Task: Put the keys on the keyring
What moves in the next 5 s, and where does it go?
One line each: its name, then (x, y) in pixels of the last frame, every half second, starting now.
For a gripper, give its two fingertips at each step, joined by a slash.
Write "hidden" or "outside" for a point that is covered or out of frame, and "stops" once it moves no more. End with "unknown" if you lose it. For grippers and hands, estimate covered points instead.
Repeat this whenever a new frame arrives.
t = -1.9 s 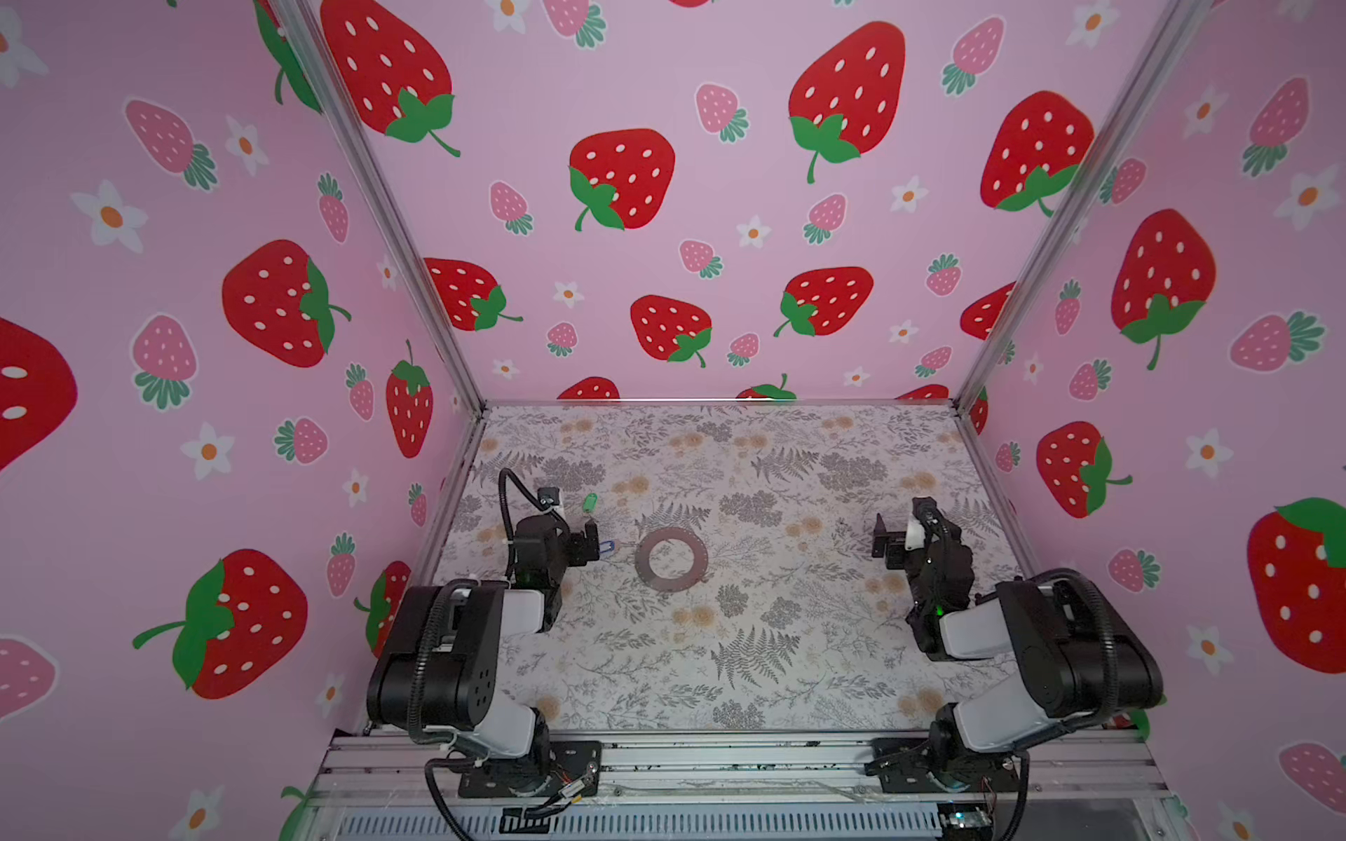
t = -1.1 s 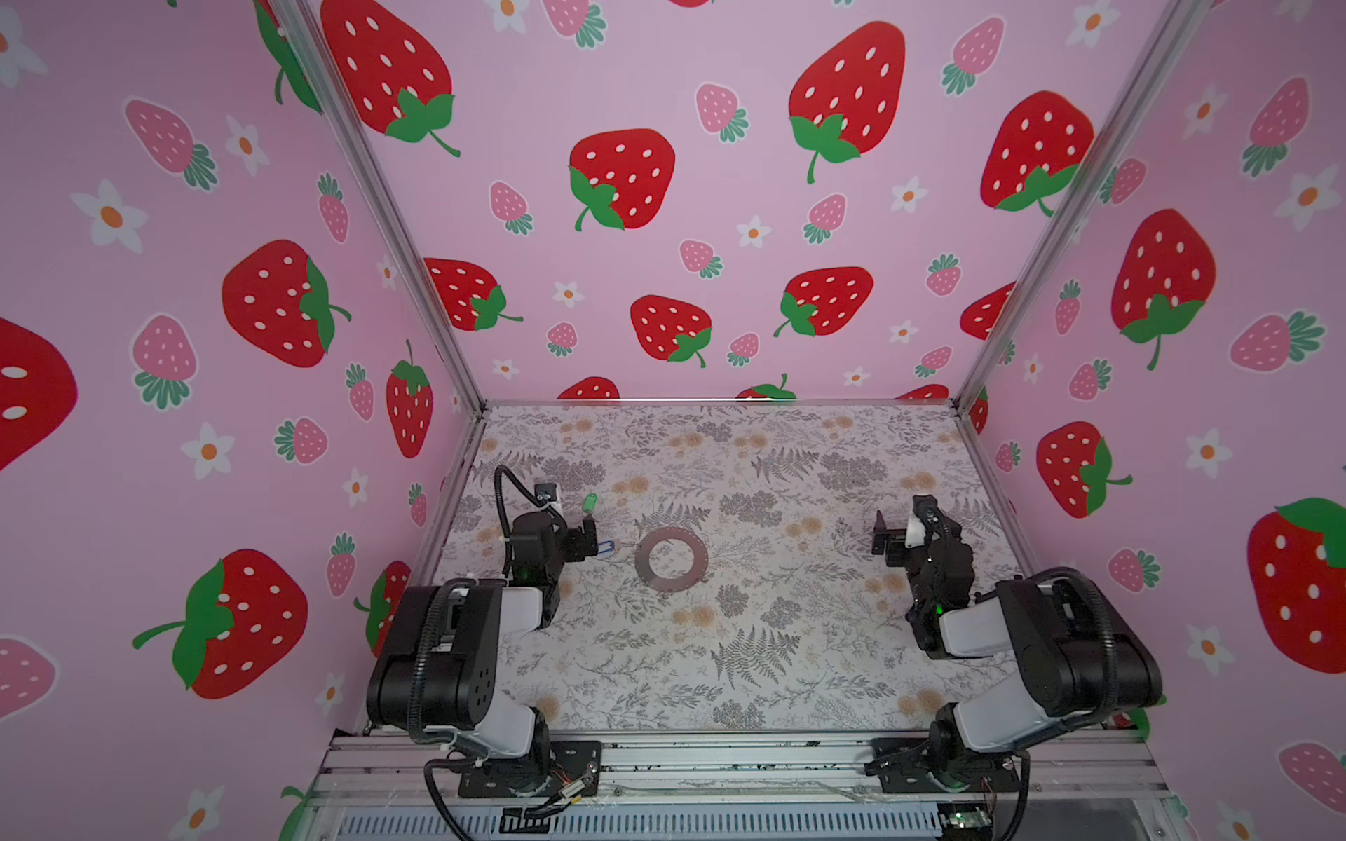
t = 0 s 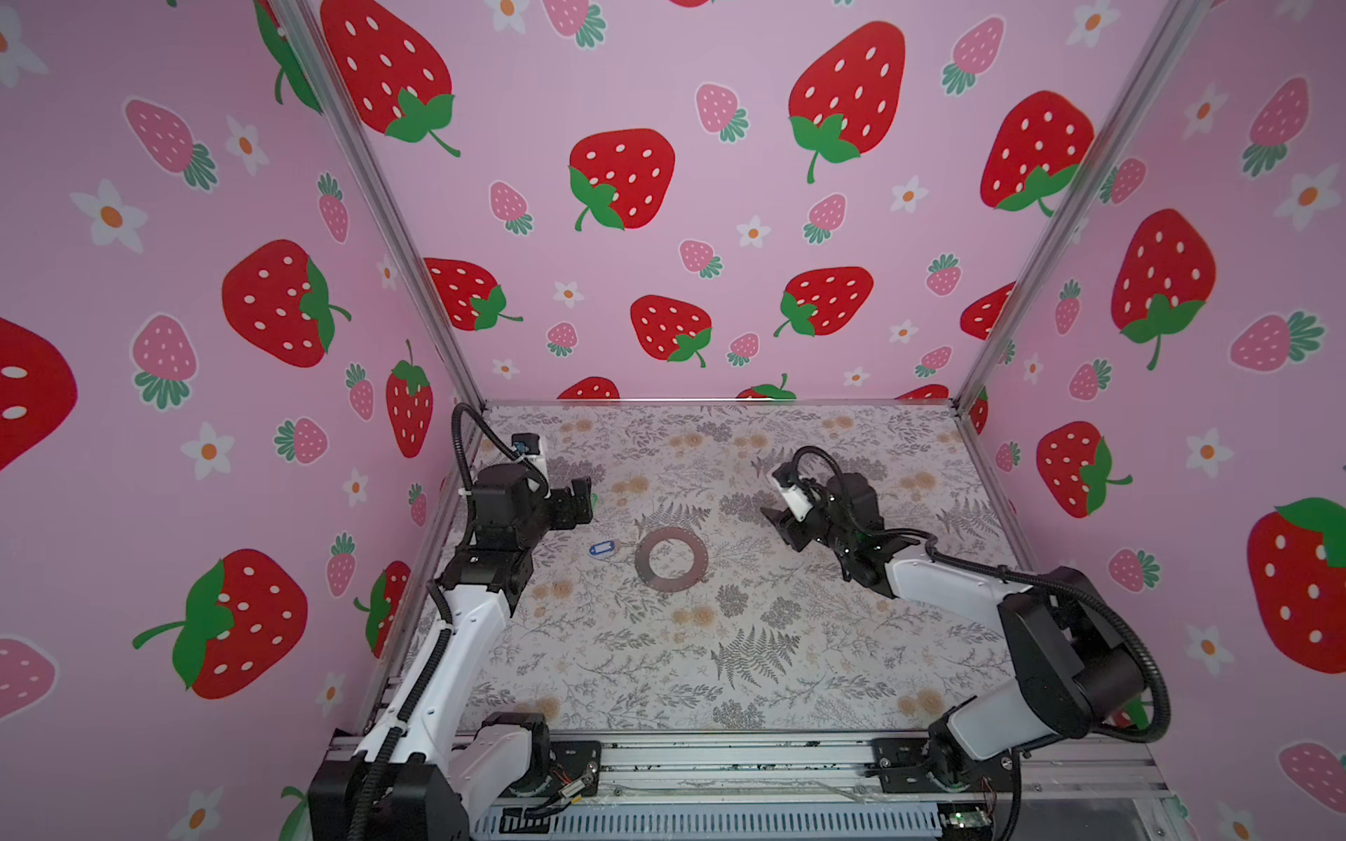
large flat metal keyring: (671, 557) (671, 557) (671, 557) (671, 557) (671, 557) (671, 557) (671, 557) (672, 557) (678, 557) (695, 571) (719, 595)
robot's left gripper: (537, 483)/(588, 480) (566, 514)/(607, 512) (570, 525)/(608, 522) (571, 528)/(609, 525) (572, 530)/(610, 527) (572, 531)/(611, 527) (573, 531)/(612, 527) (572, 523)/(611, 520) (584, 516)/(621, 530) (633, 540)/(649, 561) (669, 564)/(673, 580)
robot's right gripper: (763, 510)/(781, 490) (713, 585)/(717, 570) (709, 593)/(712, 579) (704, 586)/(706, 577) (701, 582)/(701, 579) (701, 583)/(702, 577) (702, 581)/(702, 579) (702, 584)/(702, 584) (698, 565)/(698, 565) (706, 558)/(706, 558) (714, 571)/(714, 571)

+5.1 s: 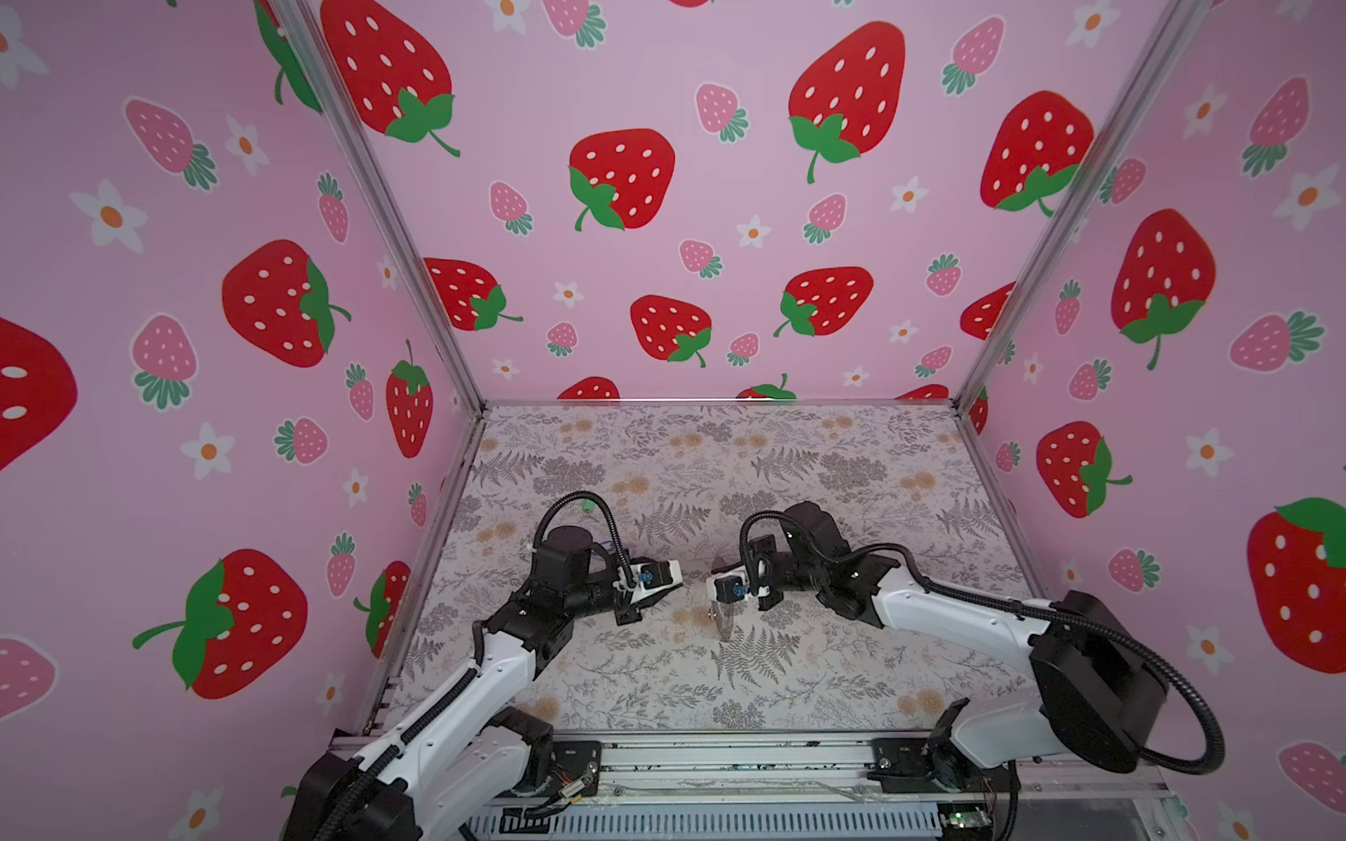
robot's left gripper: (676, 568)/(679, 584) (697, 572)/(699, 587) (702, 575)/(705, 589) (709, 573)/(711, 586) (713, 580)/(714, 587) (714, 585)/(714, 586) (715, 587)/(715, 588) (717, 588)/(717, 589) (718, 589)/(718, 590) (718, 592)/(718, 592) (710, 580)/(711, 596)
robot's right gripper: (713, 573)/(713, 573) (712, 577)/(712, 577) (713, 580)/(713, 580) (714, 581)/(714, 581) (716, 585)/(716, 585) (718, 591)/(715, 579) (733, 600)/(733, 586) stops

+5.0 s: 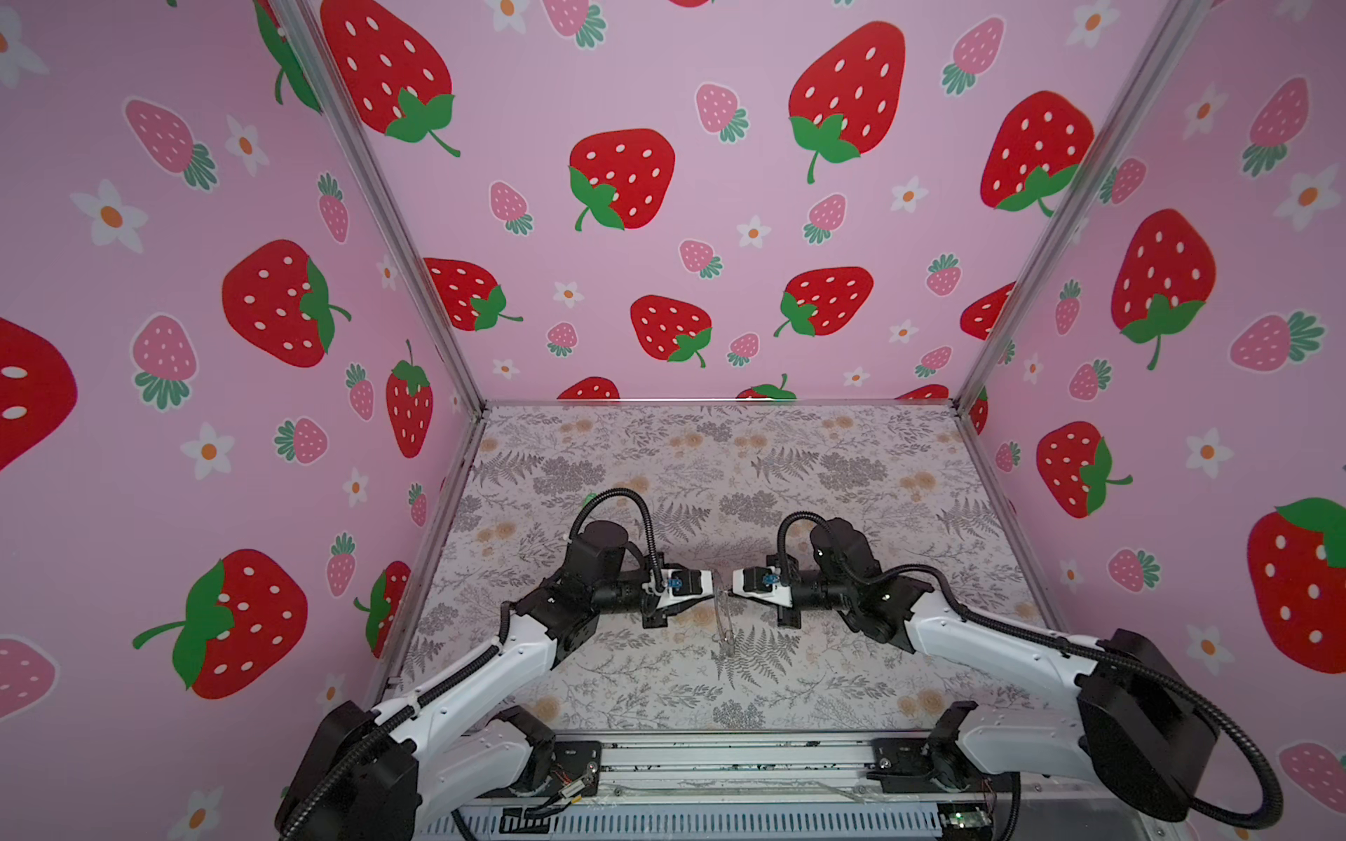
robot's left gripper: (710, 580)/(711, 596) (714, 577)/(715, 593) (719, 575)/(721, 591) (724, 576)/(726, 589) (726, 579)/(727, 589) (728, 577)/(730, 586) stops
robot's right gripper: (730, 594)/(730, 594) (736, 585)/(736, 585) (737, 585)/(737, 585) (738, 587)/(738, 587) (738, 588)/(738, 588) (738, 588)/(738, 588) (738, 588)/(738, 588) (738, 587)/(738, 587) (739, 585)/(739, 585) (749, 588)/(751, 571) (748, 585)/(750, 569)

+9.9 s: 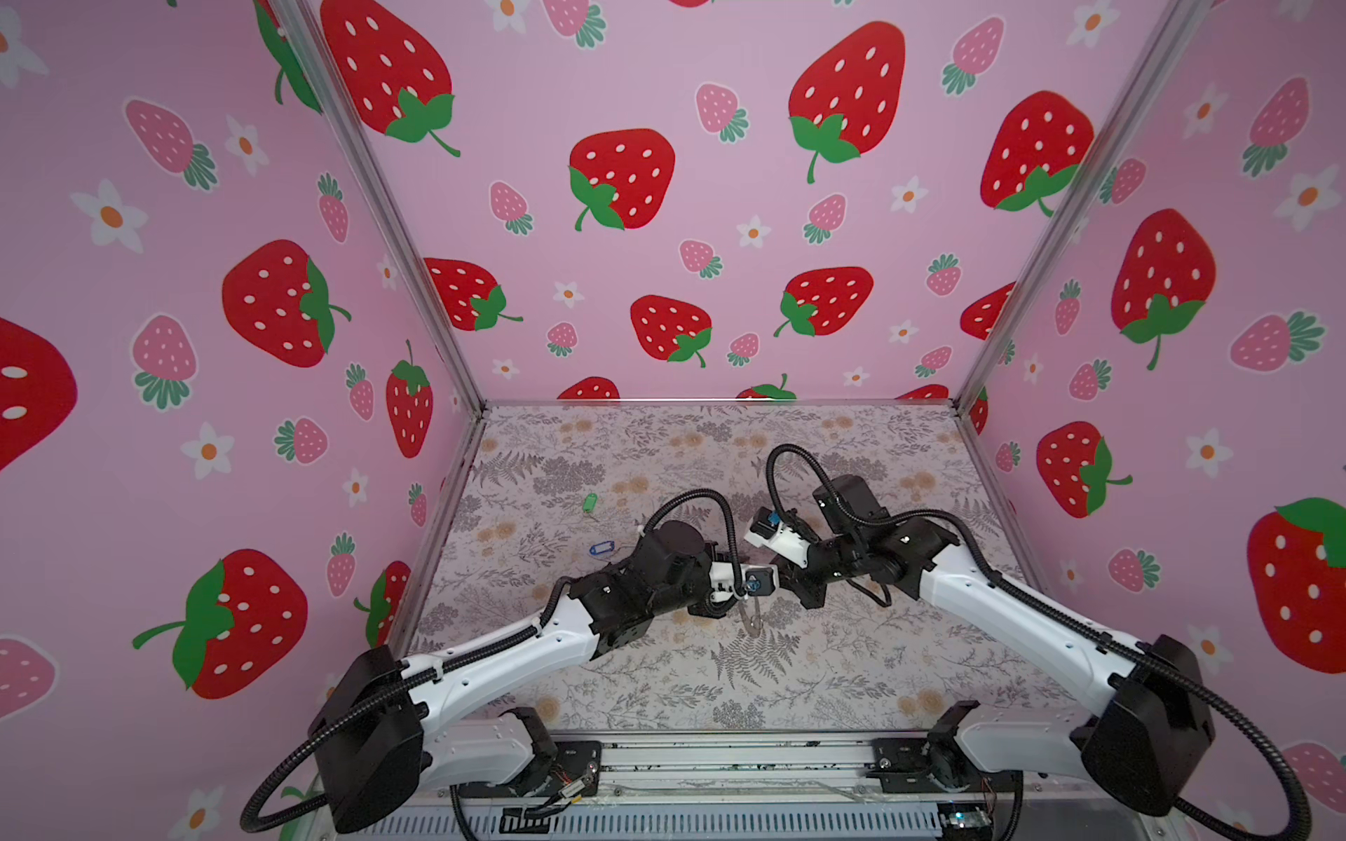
robot's right gripper: (759, 580)/(759, 580) (756, 577)/(756, 577) (758, 578)/(758, 578) (761, 575)/(762, 569) (775, 583)/(779, 566) (767, 573)/(771, 558) (775, 566)/(779, 551) (778, 559)/(782, 544) (766, 566)/(768, 555) stops

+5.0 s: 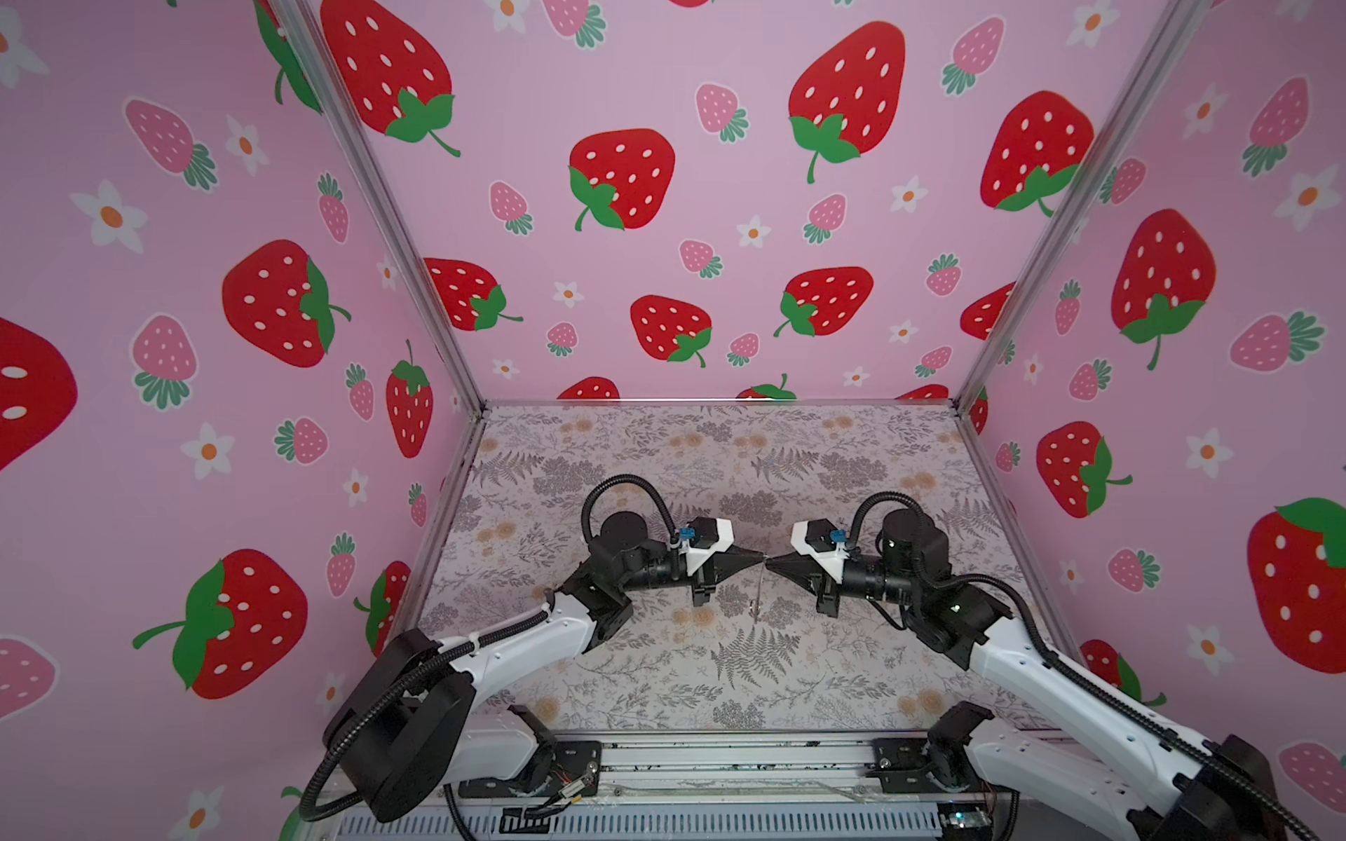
robot's left gripper: (762, 558)/(762, 558) (757, 553)/(760, 570) (745, 558)/(748, 578) (736, 532)/(744, 552) (738, 527)/(748, 543) (754, 549)/(760, 569) (762, 560)/(765, 576) (761, 564)/(763, 581) (765, 565)/(767, 580) stops

